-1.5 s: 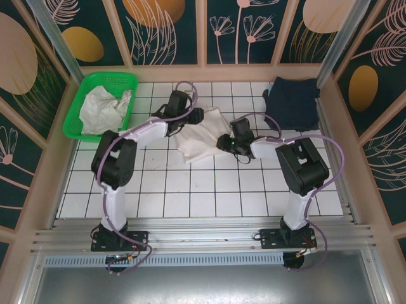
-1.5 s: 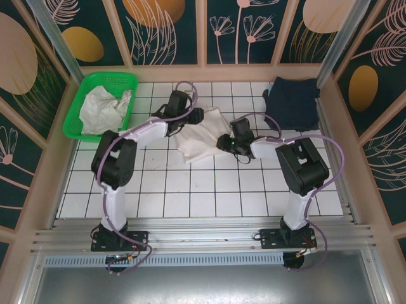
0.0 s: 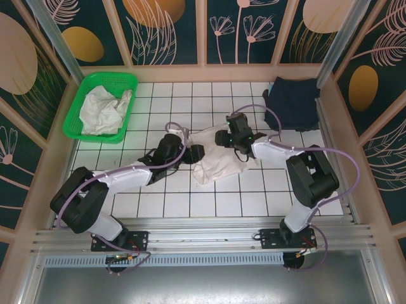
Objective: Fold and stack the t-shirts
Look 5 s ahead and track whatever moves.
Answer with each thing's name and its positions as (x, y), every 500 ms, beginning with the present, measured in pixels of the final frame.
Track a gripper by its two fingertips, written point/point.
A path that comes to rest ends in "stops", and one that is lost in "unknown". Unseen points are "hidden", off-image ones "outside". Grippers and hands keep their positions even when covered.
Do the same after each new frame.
white t-shirt: (221, 153) (221, 153) (221, 153) (221, 153) (221, 153) (221, 153) (219, 154) (213, 155) (208, 157) (205, 158) (203, 158)
robot's left gripper: (191, 149)/(202, 148) (170, 150)/(181, 148) (156, 154)/(167, 152) (152, 156)/(164, 153) (150, 155)/(162, 153) (150, 156)/(162, 153) (150, 157)/(162, 154) (149, 155)/(161, 152) (158, 161)/(165, 159) (169, 153)/(172, 152) (170, 152)/(174, 151)
robot's right gripper: (219, 137)/(229, 138) (195, 154)/(205, 152) (199, 155)/(202, 154) (197, 154)/(201, 153) (203, 156)/(209, 154) (205, 156)/(207, 155) (206, 152)/(206, 152) (199, 153)/(199, 153) (192, 157)/(192, 157) (188, 152)/(188, 152) (182, 163)/(184, 163)

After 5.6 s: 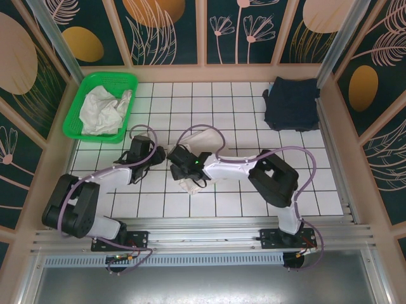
white t-shirt: (200, 159) (221, 160) (239, 159) (246, 157) (246, 157) (246, 157) (246, 157) (245, 157) (244, 157) (242, 156) (235, 157)
robot's left gripper: (151, 154)/(161, 151) (147, 155)/(158, 151) (160, 155)/(169, 153) (163, 156)/(170, 155) (159, 154)/(166, 152) (156, 155)/(163, 154) (155, 155)/(163, 153) (155, 157)/(163, 156) (154, 158)/(162, 157) (153, 157)/(161, 156) (154, 153)/(162, 152)
robot's right gripper: (177, 171)/(190, 166) (192, 167)/(195, 166) (231, 167)/(232, 167) (234, 155)/(235, 155) (211, 163)/(232, 157) (212, 162)/(231, 147) (229, 172)/(244, 156) (223, 153)/(244, 148) (225, 161)/(235, 158) (232, 158)/(234, 158) (214, 160)/(215, 159)

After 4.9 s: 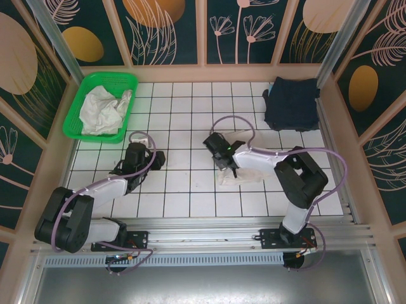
white t-shirt: (241, 156) (211, 160) (206, 160) (206, 162) (208, 157) (204, 156) (203, 156) (204, 154) stops
robot's left gripper: (153, 155)/(162, 154) (157, 137)/(166, 136) (190, 133)/(197, 134) (185, 162)/(190, 162) (187, 170)/(196, 170) (184, 130)/(194, 129) (187, 143)/(196, 143) (182, 156)/(190, 155) stops
robot's right gripper: (227, 157)/(229, 157) (197, 184)/(209, 169) (218, 172)/(236, 172) (218, 149)/(229, 151) (210, 120)/(226, 120) (210, 165)/(230, 168) (215, 161)/(231, 166) (209, 136)/(222, 139) (216, 149)/(225, 150) (217, 145)/(221, 145) (220, 142)/(230, 143)

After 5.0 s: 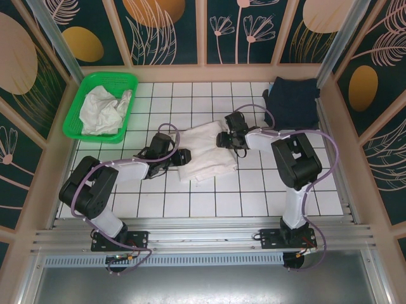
white t-shirt: (205, 153) (205, 151) (236, 129) (237, 125) (239, 121) (240, 118) (243, 118) (245, 119) (247, 119) (242, 125) (233, 132)
robot's left gripper: (181, 155)/(189, 155) (180, 154)/(188, 153) (172, 144)/(182, 145) (168, 145)/(179, 145) (168, 144)/(179, 144) (169, 144)/(181, 144) (174, 146)/(185, 147) (199, 129)/(213, 129) (222, 126)/(233, 127) (213, 144)/(214, 144) (192, 147)/(202, 148)
robot's right gripper: (220, 142)/(230, 143) (218, 139)/(219, 139) (248, 109)/(248, 109) (271, 93)/(272, 93) (238, 87)/(238, 87) (231, 103)/(232, 103) (254, 106)/(254, 106) (265, 109)/(265, 109) (262, 110)/(274, 113) (246, 138)/(257, 142) (237, 137)/(244, 139)

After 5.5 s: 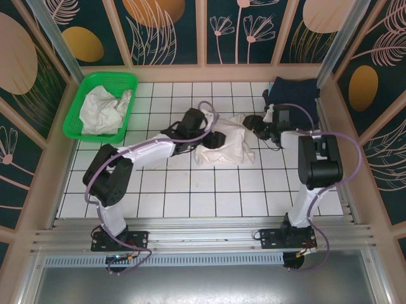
white t-shirt: (224, 141) (224, 141) (225, 139) (226, 140) (227, 140) (227, 139) (234, 131) (263, 109) (286, 100) (292, 102) (296, 100)
robot's left gripper: (212, 134)/(223, 138) (217, 152)/(226, 155) (219, 150)/(227, 153) (217, 147)/(227, 151) (200, 134)/(211, 136) (200, 140)/(211, 142) (195, 138)/(205, 139) (193, 134)/(203, 135) (192, 136)/(203, 137) stops
robot's right gripper: (243, 122)/(249, 127) (235, 127)/(237, 129) (234, 116)/(234, 116) (246, 119)/(257, 123) (241, 135)/(252, 139) (236, 134)/(241, 136) (242, 120)/(243, 120) (267, 86)/(268, 86) (310, 98)/(311, 98) (308, 91)/(309, 91) (307, 90)/(318, 95)

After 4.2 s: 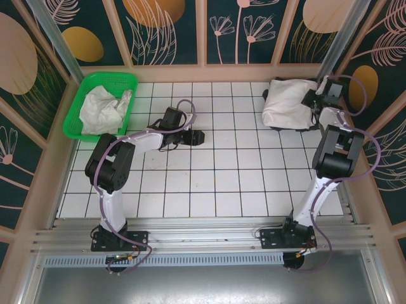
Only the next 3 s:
robot's left gripper: (193, 137)/(203, 138) (193, 137)/(203, 138) (187, 134)/(203, 135) (157, 122)/(178, 124) (116, 144)/(140, 140) (108, 143)/(130, 138) (106, 142)/(129, 138)
robot's right gripper: (308, 96)/(309, 96) (311, 88)/(313, 89) (306, 92)/(325, 100) (287, 106)/(308, 113) (275, 131)/(295, 136) (274, 138)/(295, 142) (278, 137)/(299, 142)

